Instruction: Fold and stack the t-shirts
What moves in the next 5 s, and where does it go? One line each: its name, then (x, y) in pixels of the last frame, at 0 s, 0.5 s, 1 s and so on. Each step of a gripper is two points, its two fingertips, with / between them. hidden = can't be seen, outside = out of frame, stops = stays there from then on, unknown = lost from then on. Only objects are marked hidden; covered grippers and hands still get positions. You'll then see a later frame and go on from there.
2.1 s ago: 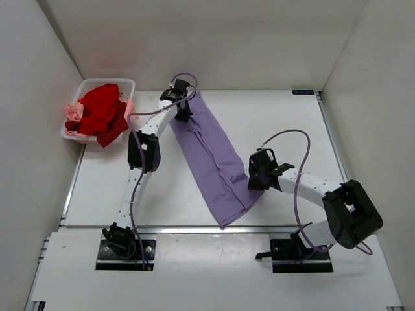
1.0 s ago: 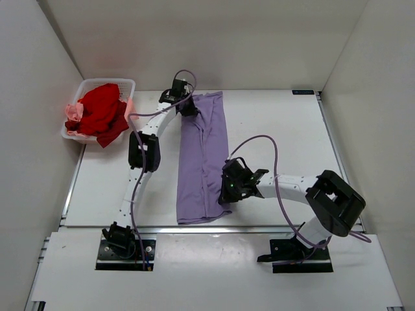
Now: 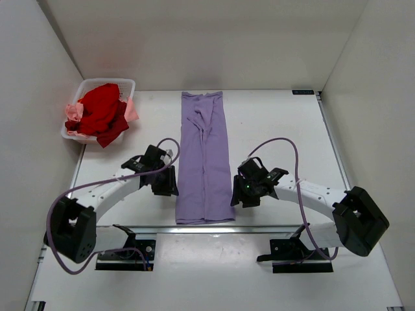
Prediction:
purple t-shirt: (204, 161) (204, 161) (204, 168) (204, 145) (203, 137) (203, 137) (203, 137) (204, 137) (199, 155) (198, 151) (199, 138)
robot's left gripper: (171, 195)/(179, 194) (175, 212)/(183, 211) (179, 221)/(179, 221) (180, 166)/(180, 166) (181, 135)/(183, 133) (171, 131)/(176, 126) (172, 166)/(180, 162) (182, 167)/(182, 167) (174, 191)/(174, 191) (172, 178)/(172, 178) (172, 120)/(174, 118)
robot's right gripper: (232, 205)/(241, 206) (226, 213)/(233, 215) (228, 225)/(228, 225) (227, 167)/(227, 167) (225, 138)/(225, 138) (236, 128)/(240, 130) (224, 175)/(231, 178) (221, 168)/(221, 168) (225, 189)/(225, 189) (227, 178)/(227, 178) (225, 116)/(225, 116)

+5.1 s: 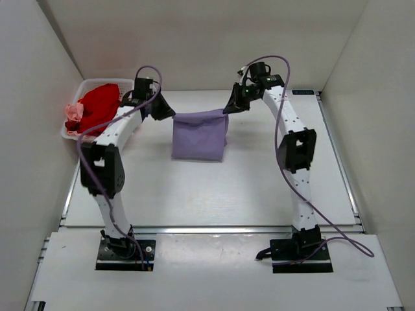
robot's left gripper: (171, 114)/(174, 112) (167, 107)/(173, 102) (181, 111)/(189, 107) (187, 110)/(190, 108) (190, 113)/(190, 113) (179, 101)/(187, 97) (182, 114)/(189, 110) (186, 120)/(192, 115) (185, 119)/(191, 112) (191, 111)/(193, 108) (187, 121)/(192, 116)
robot's right gripper: (224, 112)/(224, 112) (230, 117)/(237, 119) (230, 118)/(239, 119) (229, 121)/(235, 122) (231, 123)/(231, 123) (223, 108)/(223, 108) (225, 110)/(225, 110) (226, 113)/(226, 113) stops

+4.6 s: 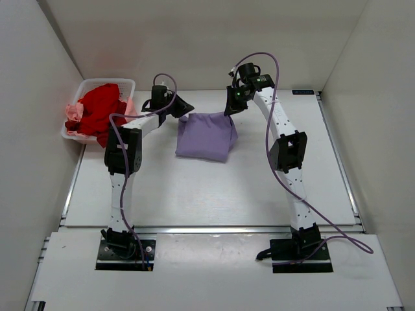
purple t-shirt: (206, 137) (206, 137) (206, 137) (206, 137) (206, 137) (204, 136) (199, 142) (201, 144) (203, 150) (203, 158) (204, 167)
robot's left gripper: (192, 108)/(193, 107) (185, 125)/(191, 119) (185, 114)/(191, 108) (188, 115)/(193, 110) (192, 117)/(192, 117) (186, 110)/(186, 110) (174, 131)/(174, 131) (175, 141)/(175, 141) (171, 151)/(171, 151) (167, 180)/(174, 178) (161, 175)/(170, 171)
robot's right gripper: (226, 114)/(226, 114) (225, 115)/(225, 115) (225, 115)/(225, 115) (225, 115)/(225, 115) (225, 115)/(225, 115) (228, 116)/(228, 116) (217, 130)/(217, 130) (236, 152)/(236, 152) (225, 157)/(225, 157) (229, 200)/(234, 200) (239, 173)/(247, 176)

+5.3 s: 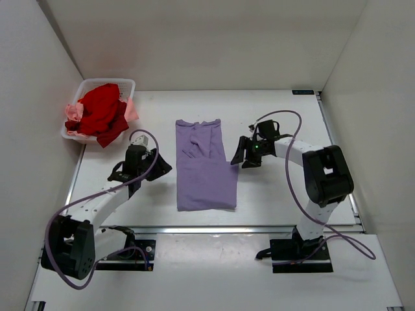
robot's left gripper: (162, 171)/(171, 167) (163, 171)/(172, 167) (164, 170)/(173, 166) (164, 172)/(173, 168) (164, 172)/(173, 168) (164, 173)/(173, 169) (165, 169)/(176, 166) (177, 192)/(188, 191) (184, 202)/(193, 200) (184, 202)/(184, 202) (179, 205)/(179, 205)
robot's right gripper: (232, 164)/(240, 166) (230, 164)/(230, 164) (212, 162)/(212, 162) (203, 158)/(203, 158) (206, 156)/(206, 156) (214, 151)/(214, 151) (218, 146)/(225, 143) (233, 179)/(239, 176) (232, 191)/(239, 189) (232, 196)/(232, 196) (231, 200)/(231, 200)

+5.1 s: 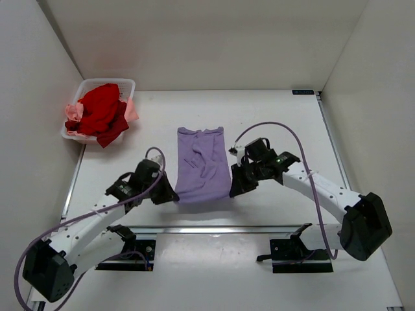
purple t-shirt: (202, 167) (202, 155) (202, 151) (202, 151) (202, 151) (202, 150) (202, 137) (202, 134) (202, 134) (202, 134) (216, 132)
robot's left gripper: (178, 198)/(178, 198) (177, 156)/(177, 155) (174, 124)/(182, 118) (172, 130)/(181, 125) (174, 139)/(180, 136) (177, 132)/(177, 132) (172, 111)/(177, 107) (167, 129)/(175, 124) (164, 147)/(181, 140) (158, 156)/(176, 150) (156, 159)/(174, 153)
robot's right gripper: (231, 195)/(231, 195) (227, 153)/(227, 153) (224, 121)/(227, 121) (225, 138)/(233, 138) (223, 139)/(226, 139) (223, 136)/(223, 136) (219, 108)/(221, 108) (226, 122)/(232, 122) (223, 131)/(233, 131) (216, 131)/(227, 131) (233, 132)/(233, 132)

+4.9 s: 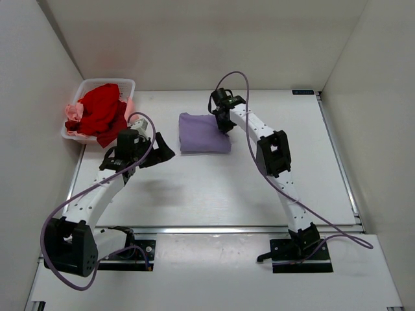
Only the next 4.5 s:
purple t-shirt: (205, 133) (259, 125) (293, 119) (301, 117) (302, 117) (303, 116) (306, 116) stops
robot's left gripper: (156, 159)/(174, 153) (159, 163)/(177, 158) (170, 162)/(187, 159) (175, 164)/(192, 159) (171, 163)/(188, 158) (171, 165)/(188, 160) (170, 160)/(187, 155) (170, 161)/(186, 156) (170, 159)/(186, 155) (170, 162)/(187, 162)
robot's right gripper: (226, 132)/(226, 132) (286, 124)/(286, 124) (315, 114)/(315, 114) (323, 109)/(323, 109) (320, 111)/(320, 111) (321, 105)/(331, 105) (286, 113)/(295, 112) (285, 122)/(294, 122) (283, 116)/(293, 117) (292, 97)/(304, 99)

